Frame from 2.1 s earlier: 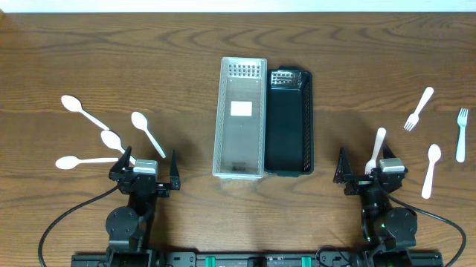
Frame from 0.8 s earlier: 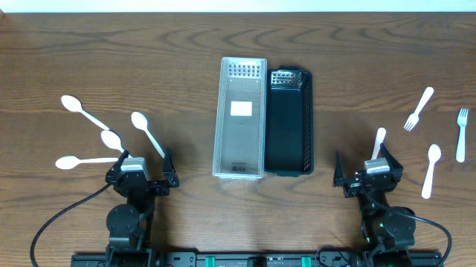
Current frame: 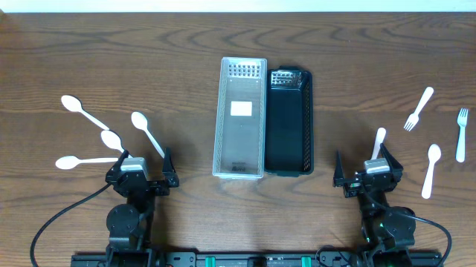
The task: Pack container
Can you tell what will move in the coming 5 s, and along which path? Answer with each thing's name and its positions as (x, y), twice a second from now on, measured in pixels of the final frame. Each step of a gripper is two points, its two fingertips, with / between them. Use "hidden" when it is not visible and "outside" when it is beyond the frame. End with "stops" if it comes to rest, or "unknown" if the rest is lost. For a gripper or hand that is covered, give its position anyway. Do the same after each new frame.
robot's left gripper: (128, 151)/(167, 150) (128, 151)/(167, 150) (127, 151)/(167, 150) (125, 150)/(161, 143) (107, 123)/(150, 111) (114, 123)/(157, 112) stops
robot's right gripper: (338, 152)/(379, 145) (338, 151)/(379, 145) (338, 150)/(376, 149) (357, 137)/(399, 142) (381, 111)/(428, 123) (377, 124)/(415, 143) (362, 134)/(397, 149) (357, 145)/(389, 160) (360, 149)/(391, 165) (369, 155)/(382, 161) (373, 157)/(378, 160)

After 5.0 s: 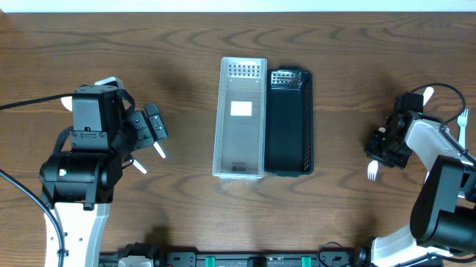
white plastic fork: (377, 154) (377, 146) (371, 123) (336, 124) (302, 125) (281, 126) stops
robot's right gripper: (373, 157)/(378, 160) (374, 158)/(376, 159) (363, 112)/(365, 112) (299, 94)/(301, 94) (283, 124)/(285, 125) (275, 129)/(292, 129) (342, 49)/(381, 63) (402, 84)/(433, 108) (399, 105)/(429, 124) (390, 111)/(420, 128) (395, 111)/(423, 126)

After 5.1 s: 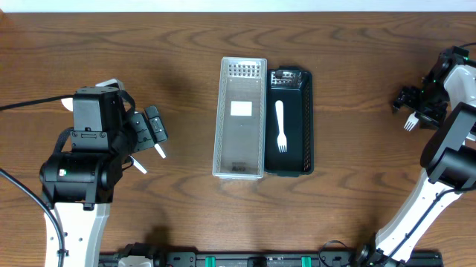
white plastic fork: (419, 109) (419, 109) (417, 106) (416, 103) (367, 83) (306, 79) (287, 101) (292, 110) (298, 119) stops
robot's right gripper: (396, 112)/(423, 127) (403, 117)/(417, 124) (407, 119)/(413, 122) (405, 121)/(412, 124) (366, 68)/(375, 70) (292, 95)/(300, 96) (283, 115)/(290, 116) (274, 116)/(305, 118) (342, 85)/(382, 99) (455, 102)/outside (438, 125)/(472, 148)

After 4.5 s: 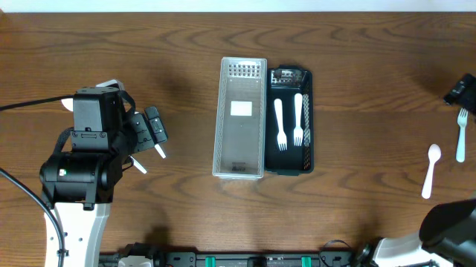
white plastic spoon: (431, 171) (431, 171) (431, 171) (430, 171) (430, 171) (429, 171) (427, 170) (426, 169) (422, 165) (416, 159) (409, 153)
robot's right gripper: (455, 102)/outside (438, 125)/(472, 148) (416, 136)/(447, 156) (414, 141)/(445, 160) (419, 144)/(444, 159) (422, 147)/(440, 158) (424, 148)/(436, 156) (425, 149)/(436, 155) (422, 146)/(432, 152) (420, 146)/(429, 152) (408, 131)/(417, 136)

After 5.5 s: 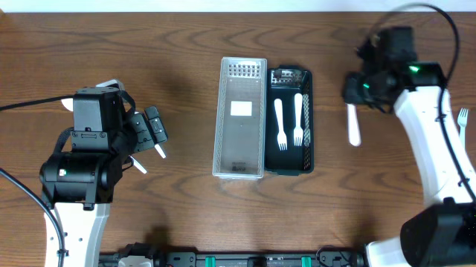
white plastic spoon: (352, 116) (307, 113) (292, 123) (289, 125) stops
robot's right gripper: (340, 88)/(351, 89) (294, 86)/(304, 87) (280, 99)/(295, 99) (292, 79)/(322, 79) (444, 59)/outside (464, 91)/outside (462, 91)/outside (453, 87)/outside (428, 104)/(464, 116) (439, 113)/(475, 128) (446, 118)/outside

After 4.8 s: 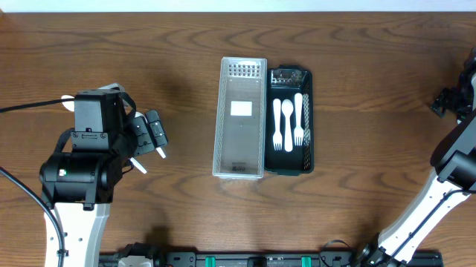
light blue plastic fork: (462, 135) (462, 135) (462, 135) (446, 129) (429, 122) (413, 116) (377, 102) (323, 60) (292, 103) (286, 112) (285, 114)
robot's left gripper: (115, 132)/(157, 122) (115, 132)/(157, 122) (115, 132)/(157, 122) (115, 133)/(157, 122) (115, 135)/(157, 125) (115, 135)/(157, 125) (115, 135)/(157, 125) (115, 135)/(157, 125) (115, 140)/(158, 129) (115, 143)/(157, 132) (95, 95)/(137, 77)
robot's right gripper: (447, 116)/outside (444, 120)/outside (441, 115)/(472, 134) (443, 124)/(460, 134) (429, 121)/(438, 126) (411, 113)/(413, 114) (385, 91)/(387, 92) (317, 55)/(318, 55) (287, 96)/(291, 96) (269, 93)/(303, 92) (327, 63)/(366, 68)

